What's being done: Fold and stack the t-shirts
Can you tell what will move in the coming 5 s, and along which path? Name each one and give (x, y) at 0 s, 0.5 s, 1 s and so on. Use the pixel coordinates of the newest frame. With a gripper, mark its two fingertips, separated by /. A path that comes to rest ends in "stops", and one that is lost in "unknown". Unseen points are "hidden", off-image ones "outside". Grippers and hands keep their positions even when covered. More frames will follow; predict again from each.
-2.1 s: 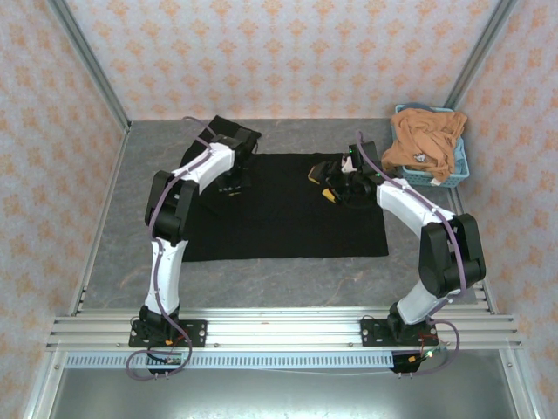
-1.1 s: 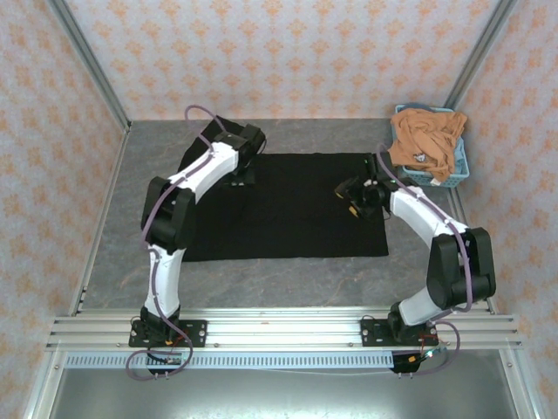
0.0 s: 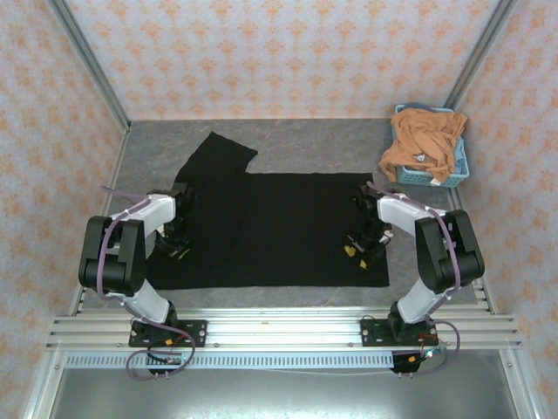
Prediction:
black t-shirt with floral print: (262, 223) (259, 230) (259, 230) (259, 230) (259, 230) (259, 230) (259, 230) (259, 230) (259, 230) (259, 232) (262, 240)
robot's left gripper: (179, 256)/(179, 255) (169, 257)/(172, 255) (187, 154)/(200, 145) (195, 140)/(209, 131) (202, 143)/(215, 135) (206, 149)/(208, 148) (212, 149)/(212, 149) (209, 143)/(209, 143) (210, 144)/(210, 144) (198, 150)/(198, 150) (173, 175)/(173, 175)
robot's right gripper: (352, 256)/(363, 265) (351, 255)/(364, 267) (331, 156)/(348, 169) (330, 155)/(345, 168) (334, 158)/(348, 171) (334, 164)/(348, 177) (364, 168)/(376, 177) (365, 178)/(376, 186) (368, 182)/(371, 184) (372, 185)/(372, 185) (376, 193)/(376, 193)

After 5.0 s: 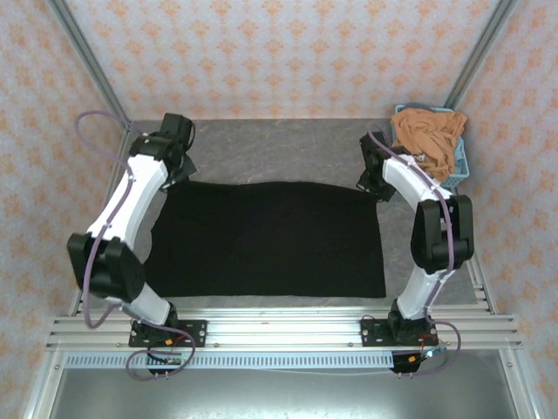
black t-shirt with floral print: (262, 240) (262, 252) (262, 257) (262, 258) (262, 258) (262, 258) (262, 258) (262, 258) (262, 258) (262, 258) (267, 245)
robot's left gripper: (173, 175)/(173, 175) (152, 234)/(152, 234) (147, 249)/(147, 249) (143, 260)/(143, 260) (146, 269)/(146, 269) (147, 275)/(147, 275) (148, 280)/(148, 280) (145, 281)/(145, 281) (137, 283)/(147, 273) (158, 257)/(168, 247) (192, 256)/(197, 252)
robot's right gripper: (377, 193)/(377, 193) (383, 226)/(383, 226) (385, 237)/(385, 237) (386, 242)/(386, 242) (382, 237)/(391, 242) (369, 232)/(376, 237) (368, 231)/(375, 235) (368, 231)/(376, 236) (368, 228)/(376, 232) (351, 226)/(358, 230) (341, 235)/(346, 238)

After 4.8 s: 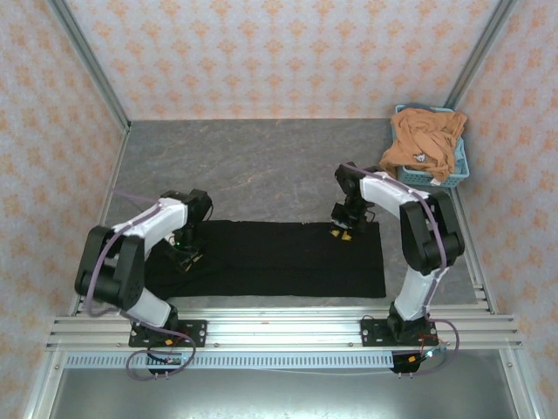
black t-shirt with floral print: (262, 258) (276, 224) (282, 215) (282, 215) (282, 215) (282, 215) (282, 215) (282, 215) (282, 215) (282, 215) (289, 209)
robot's left gripper: (185, 268)/(191, 262) (207, 214)/(213, 211) (180, 205)/(194, 195) (186, 210)/(196, 199) (217, 187)/(226, 179) (219, 196)/(224, 193) (221, 194)/(221, 194) (233, 180)/(233, 180) (220, 186)/(236, 182) (205, 210)/(208, 207) (211, 180)/(213, 178)
robot's right gripper: (337, 234)/(343, 237) (353, 219)/(358, 222) (358, 208)/(364, 211) (349, 209)/(355, 212) (348, 209)/(354, 212) (345, 210)/(351, 213) (345, 210)/(351, 213) (345, 210)/(352, 213) (346, 211)/(352, 214) (368, 214)/(375, 217) (366, 231)/(372, 235)

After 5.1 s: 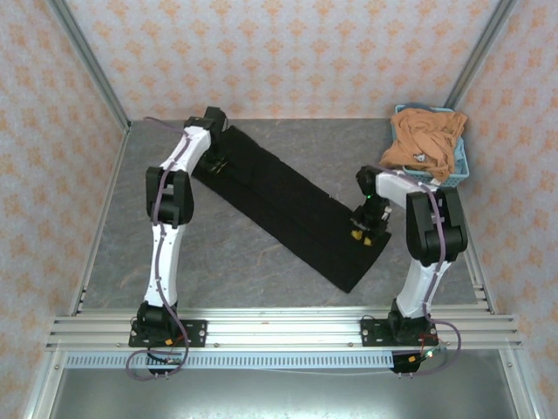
black t-shirt with floral print: (291, 208) (287, 209) (285, 205) (284, 206) (283, 206) (283, 206) (284, 204) (286, 194) (289, 184) (289, 177) (289, 174)
robot's left gripper: (217, 170)/(219, 168) (266, 139)/(270, 134) (263, 130)/(269, 117) (224, 176)/(236, 166) (231, 280)/(245, 275) (241, 290)/(247, 288) (246, 288)/(246, 288) (250, 291)/(250, 291) (265, 248)/(265, 248) (260, 193)/(260, 193) (259, 180)/(263, 178)
robot's right gripper: (359, 239)/(366, 243) (302, 272)/(308, 277) (296, 253)/(303, 262) (318, 234)/(332, 246) (311, 277)/(328, 284) (303, 284)/(319, 290) (305, 291)/(320, 295) (318, 291)/(318, 291) (326, 243)/(326, 243) (321, 194)/(321, 194) (314, 179)/(323, 184)

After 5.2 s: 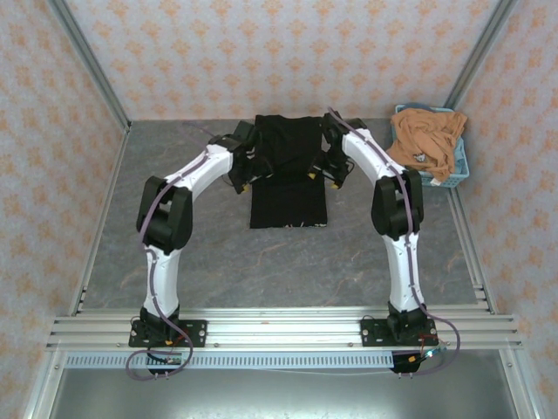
black t-shirt with floral print: (289, 172) (289, 172) (289, 170) (289, 167) (289, 187) (289, 207) (291, 203) (293, 192) (295, 182) (270, 173) (239, 164)
robot's left gripper: (248, 187)/(266, 176) (243, 233)/(257, 216) (257, 220)/(260, 217) (259, 202)/(259, 202) (259, 240)/(259, 240) (246, 228)/(246, 228) (254, 174)/(254, 174) (260, 153)/(265, 145) (250, 183)/(261, 167) (282, 215)/(288, 198) (276, 192)/(276, 191)
robot's right gripper: (315, 178)/(331, 185) (320, 219)/(335, 230) (319, 221)/(321, 224) (323, 212)/(323, 212) (322, 246)/(322, 246) (329, 233)/(329, 233) (324, 188)/(324, 188) (325, 165)/(329, 171) (339, 156)/(350, 171) (325, 188)/(337, 204) (325, 187)/(336, 202)

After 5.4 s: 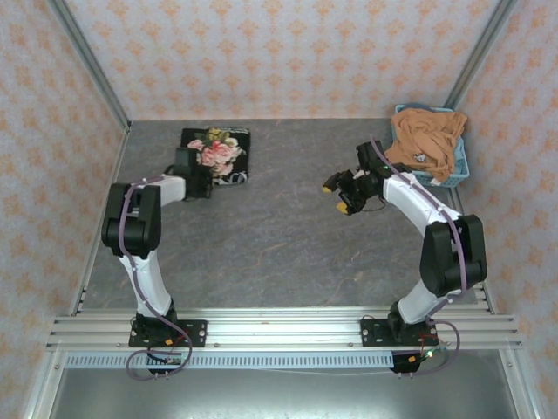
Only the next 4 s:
black t-shirt with floral print: (214, 156) (197, 150) (179, 145) (173, 142) stops
robot's left gripper: (211, 180)/(211, 180) (168, 169)/(168, 168) (166, 165)/(166, 165) (161, 172)/(167, 146) (179, 182)/(207, 160) (141, 219)/(173, 208) (154, 197)/(184, 189) (161, 203)/(191, 196) (161, 200)/(191, 193)
robot's right gripper: (326, 191)/(337, 205) (322, 186)/(334, 200) (322, 186)/(334, 199) (322, 178)/(343, 199) (370, 163)/(398, 182) (379, 198)/(408, 209) (386, 175)/(415, 185) (383, 194)/(411, 204) (378, 192)/(407, 199)

